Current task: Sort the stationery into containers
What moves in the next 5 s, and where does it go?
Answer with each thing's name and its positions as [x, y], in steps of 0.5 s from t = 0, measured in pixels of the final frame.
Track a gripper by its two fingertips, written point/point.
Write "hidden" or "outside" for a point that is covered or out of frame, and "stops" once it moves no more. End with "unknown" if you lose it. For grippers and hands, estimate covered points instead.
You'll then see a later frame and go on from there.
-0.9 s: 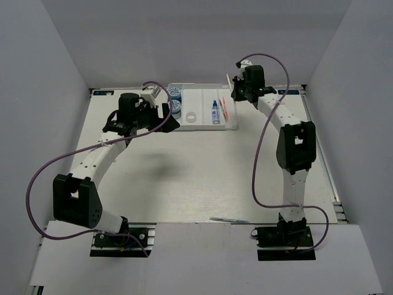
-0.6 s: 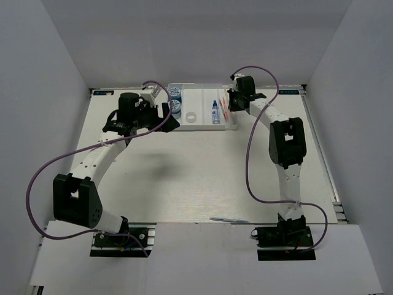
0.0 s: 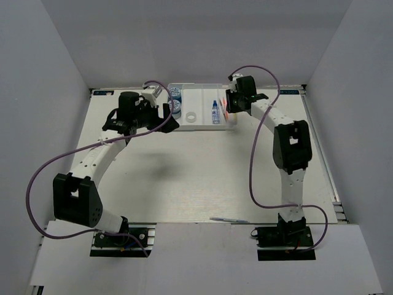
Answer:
blue-grey pen: [229, 220] [229, 220] [229, 220] [229, 220] [229, 220] [229, 220] [223, 214] [205, 151] [229, 104] [230, 101] [230, 105]
robot's left gripper: [164, 121]/[179, 125] [167, 128]/[179, 136] [166, 131]/[178, 139] [164, 132]/[177, 139] [165, 132]/[177, 138] [165, 133]/[178, 138] [163, 130]/[175, 133] [156, 121]/[168, 122] [157, 120]/[169, 120] [157, 120]/[169, 120] [157, 123]/[169, 122]
robot's right gripper: [227, 109]/[231, 108] [236, 162]/[238, 155] [228, 204]/[226, 195] [231, 227]/[227, 215] [229, 222]/[227, 212] [227, 223]/[225, 216] [219, 215]/[219, 215] [202, 150]/[202, 150] [234, 101]/[234, 101] [227, 95]/[227, 95] [230, 98]/[230, 98]

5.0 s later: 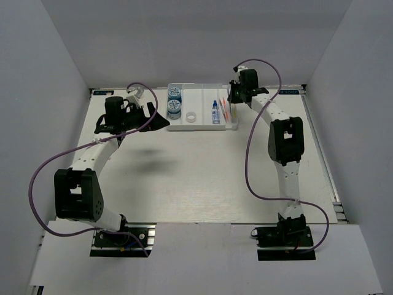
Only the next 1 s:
robot's left gripper: [157, 124]/[169, 123] [156, 124]/[168, 123] [141, 114]/[156, 111]
robot's right gripper: [230, 99]/[230, 99] [225, 102]/[235, 102] [237, 82]/[250, 79]

